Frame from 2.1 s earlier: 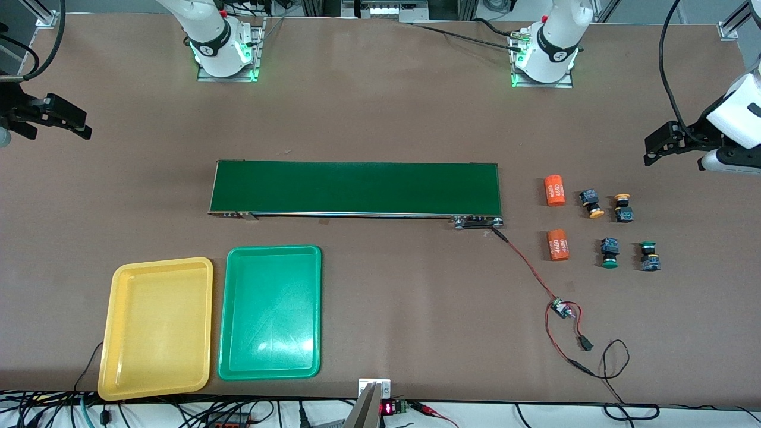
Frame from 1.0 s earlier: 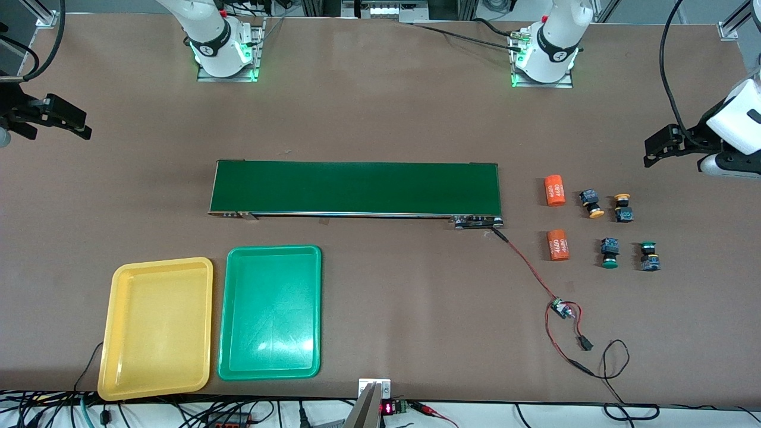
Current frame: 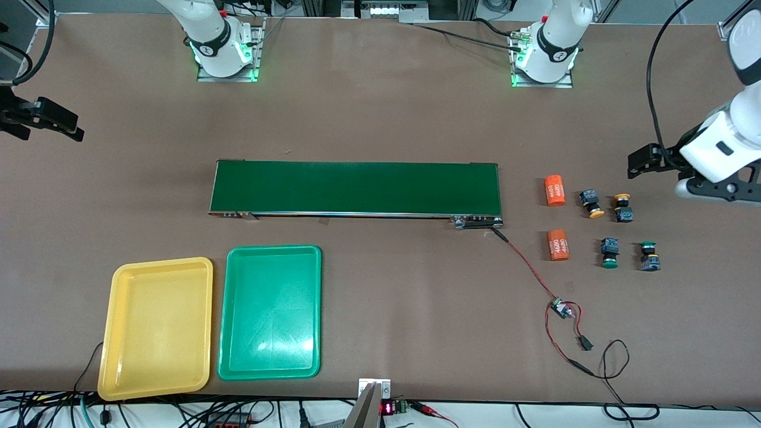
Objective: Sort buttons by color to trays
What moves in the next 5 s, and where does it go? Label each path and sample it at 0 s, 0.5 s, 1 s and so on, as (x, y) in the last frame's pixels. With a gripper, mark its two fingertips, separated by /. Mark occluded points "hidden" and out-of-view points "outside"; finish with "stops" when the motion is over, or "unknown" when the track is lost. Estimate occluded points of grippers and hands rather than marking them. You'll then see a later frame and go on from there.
orange cylinder: (558, 245) (558, 245) (558, 245) (557, 243) (553, 238) (551, 233) hidden (470, 189) (461, 186) (456, 185) (448, 185)
robot's left gripper: (629, 176)/(675, 181) (594, 223)/(634, 225) (559, 251)/(592, 251) (544, 246)/(573, 246) (552, 246)/(569, 247) (531, 219)/(549, 226) (494, 190)/(501, 206) (476, 181)/(476, 198) (468, 178)/(467, 204) (493, 179)/(507, 211) (511, 204)/(546, 216)
robot's right gripper: (30, 136)/(80, 138) (29, 137)/(79, 139) (31, 140)/(80, 142) (29, 139)/(79, 141) (30, 142)/(80, 144) (29, 146)/(78, 148) (28, 150)/(78, 152) (28, 152)/(78, 154) (30, 154)/(80, 155) (31, 159)/(81, 160) (32, 162)/(82, 163)

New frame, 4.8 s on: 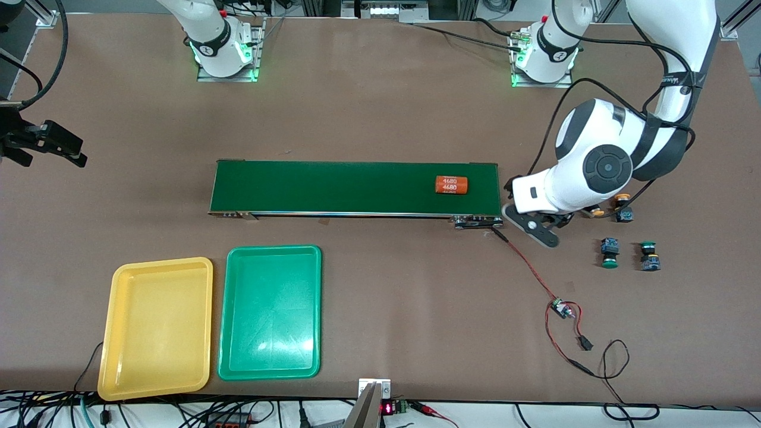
orange cylinder: (451, 184) (443, 185) (435, 185) (428, 185) (420, 185) (412, 185) (405, 184) (398, 184) (390, 184) (383, 184) (375, 184)
green push button: (609, 252) (609, 252) (607, 252) (606, 253) (603, 253) (542, 217) (486, 188) (458, 179) (454, 180) (449, 181) (444, 182)
robot's left gripper: (511, 196)/(540, 218) (559, 220)/(596, 223) (585, 236)/(619, 236) (597, 251)/(628, 254) (597, 252)/(610, 253) (553, 223)/(566, 226) (479, 184)/(493, 186) (459, 179)/(474, 180) (478, 190)/(513, 188) (556, 226)/(594, 219) (611, 248)/(649, 247)
robot's right gripper: (32, 162)/(82, 163) (30, 163)/(81, 164) (30, 163)/(80, 165) (33, 181)/(83, 182) (28, 188)/(79, 189) (28, 190)/(79, 191) (26, 191)/(77, 192) (30, 192)/(80, 194) (36, 192)/(86, 194) (41, 196)/(88, 197) (44, 191)/(89, 193)

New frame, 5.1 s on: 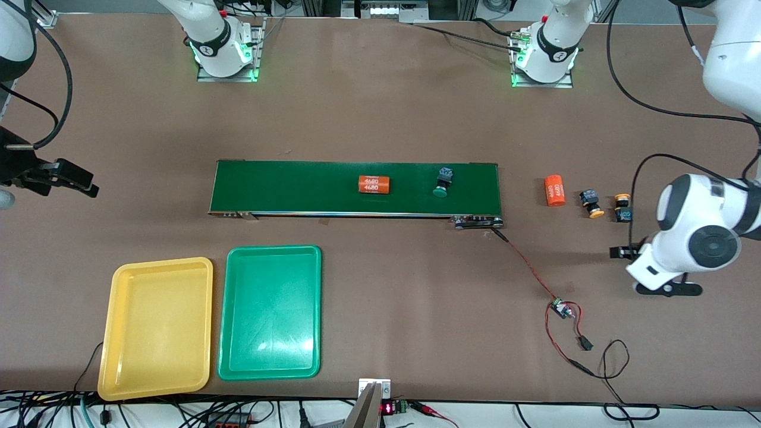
orange cylinder: (373, 184) (367, 184) (358, 184) (352, 184) (345, 184) (338, 184) (331, 183) (324, 183) (318, 183) (311, 183) (304, 183)
green push button: (442, 182) (436, 182) (427, 182) (421, 182) (414, 182) (407, 182) (400, 182) (393, 182) (387, 182) (380, 182) (373, 181)
green push button: hidden (649, 256) (648, 256) (632, 247) (589, 226) (512, 199) (465, 188) (457, 187) (451, 187) (444, 187) (437, 187)
robot's left gripper: (619, 254)/(657, 254) (638, 267)/(674, 269) (631, 266)/(657, 266) (632, 261)/(643, 262) (585, 236)/(596, 239) (484, 207)/(496, 210) (457, 196)/(470, 198) (472, 205)/(505, 206) (546, 216)/(581, 211) (550, 198)/(581, 195) (539, 191)/(564, 191)
robot's right gripper: (50, 191)/(94, 193) (46, 198)/(89, 201) (49, 195)/(91, 198) (46, 190)/(90, 192) (50, 186)/(97, 187) (45, 184)/(91, 187) (69, 189)/(110, 190) (75, 190)/(115, 192) (92, 194)/(132, 195) (113, 194)/(153, 193) (179, 199)/(218, 192)

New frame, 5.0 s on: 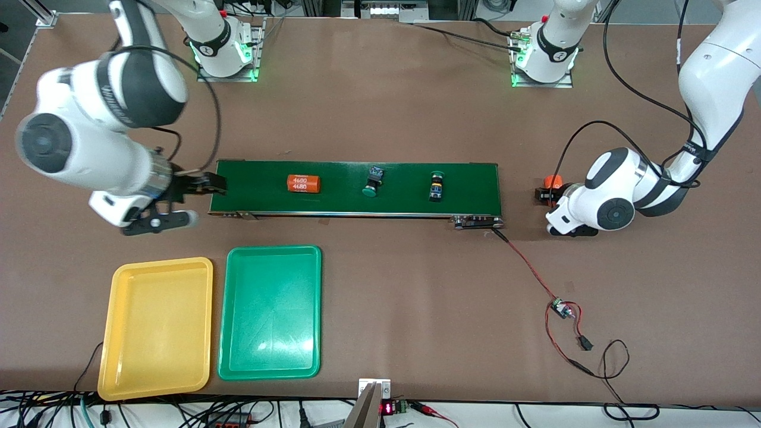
orange cylinder: (303, 183) (298, 183) hidden (279, 183) (275, 183) (268, 183) hidden (253, 183) (247, 183) (241, 183) (235, 183)
orange cylinder: (554, 189) (553, 188) (515, 185) (481, 188) (465, 188) (462, 183) (456, 181) (446, 187) (439, 189) (432, 187) (425, 185)
green push button: (372, 181) (366, 181) (358, 181) hidden hidden hidden (316, 219) (259, 253) (244, 274) (240, 279) (240, 279)
green push button: (436, 187) (429, 187) (423, 187) (416, 186) (408, 185) (401, 185) (393, 185) (385, 185) (378, 185) (371, 185) (363, 185)
robot's left gripper: (540, 191)/(564, 191) (545, 193)/(562, 192) (505, 192)/(521, 183) (464, 201)/(471, 186) (462, 199)/(467, 181) (488, 214)/(499, 182) (531, 219)/(557, 197) (555, 210)/(589, 201) (575, 206)/(609, 206) (578, 204)/(605, 205) (582, 204)/(600, 204)
robot's right gripper: (182, 199)/(221, 192) (261, 188)/(298, 187) (309, 185)/(343, 188) (329, 182)/(361, 188) (331, 186)/(357, 192) (336, 197)/(346, 200) (304, 230)/(316, 234) (249, 266)/(260, 268) (238, 283)/(249, 285) (233, 289)/(246, 288) (229, 289)/(261, 287)

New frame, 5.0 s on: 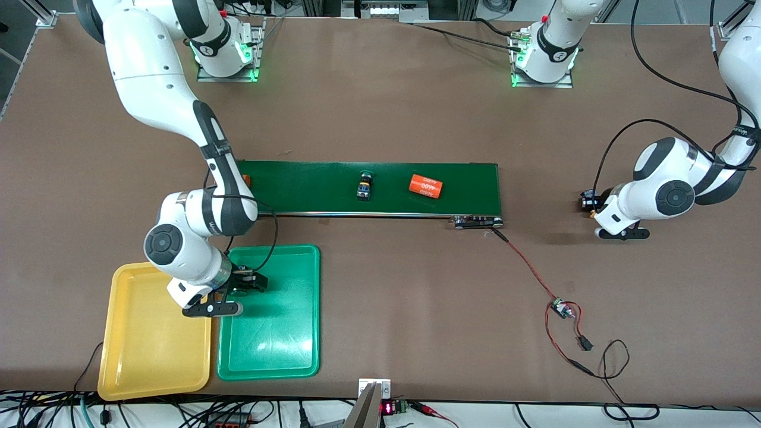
orange cylinder: (235, 183) hidden (216, 182) (208, 182) (184, 181) stops
orange cylinder: (426, 185) (417, 185) (411, 185) (403, 185) (397, 185) (388, 185) (382, 185) (375, 185) (368, 185) (361, 185) (354, 185)
green push button: (364, 185) (356, 185) (349, 185) (343, 185) (338, 185) hidden (329, 196) (288, 234) (277, 264) (277, 282) (278, 286)
yellow push button: (591, 203) (587, 204) (537, 190) (464, 184) (464, 187) (457, 189) (450, 189) (442, 189) (436, 189) (429, 189) (422, 189)
yellow push button: hidden hidden (623, 208) (623, 208) (623, 208) hidden (623, 208) (622, 208) (621, 208) (617, 206) (583, 201)
robot's left gripper: (582, 204)/(600, 203) (580, 206)/(593, 206) (530, 192)/(544, 193) (463, 183)/(476, 185) (462, 194)/(489, 193) (513, 212)/(549, 207) (587, 219)/(621, 215) (613, 212)/(646, 210) (611, 212)/(636, 213) (611, 209)/(625, 210) (581, 207)/(594, 209)
robot's right gripper: (228, 290)/(260, 289) (232, 265)/(265, 265) (284, 217)/(317, 220) (303, 193)/(336, 197) (308, 185)/(339, 189) (317, 187)/(332, 189) (317, 199)/(328, 201) (281, 237)/(292, 239) (266, 270)/(277, 271) (269, 288)/(280, 287) (255, 287)/(287, 286)

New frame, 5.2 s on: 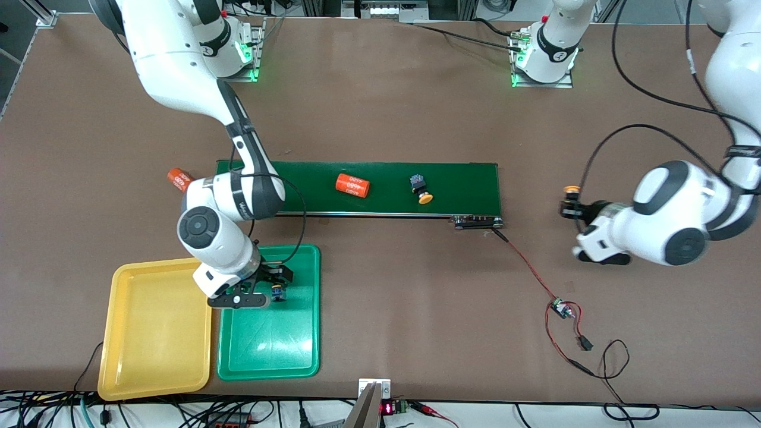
orange cylinder: (352, 185) (345, 185) (338, 185) (331, 184) hidden hidden hidden (302, 184) (297, 184) (290, 184) (281, 184)
yellow push button: (420, 189) (413, 189) (406, 189) (400, 189) (393, 189) (386, 189) hidden hidden hidden hidden (224, 278)
yellow push button: (571, 200) (495, 188) (476, 186) (470, 185) (463, 185) (456, 185) (449, 185) (443, 185) (436, 185) (429, 185) (420, 185)
robot's left gripper: (560, 205)/(574, 206) (485, 192)/(500, 193) (466, 189)/(481, 190) (471, 203)/(505, 202) (508, 223)/(545, 218) (549, 233)/(588, 236) (608, 219)/(654, 228) (649, 189)/(699, 193) (658, 164)/(709, 166) (652, 168)/(702, 171) (648, 168)/(698, 171)
robot's right gripper: (249, 284)/(282, 284) (230, 270)/(267, 272) (195, 257)/(234, 262) (194, 255)/(233, 259) (220, 238)/(258, 243) (298, 199)/(334, 203) (338, 175)/(372, 176) (346, 187)/(378, 186) (354, 187)/(376, 187) (345, 208)/(360, 208) (229, 267)/(244, 271)

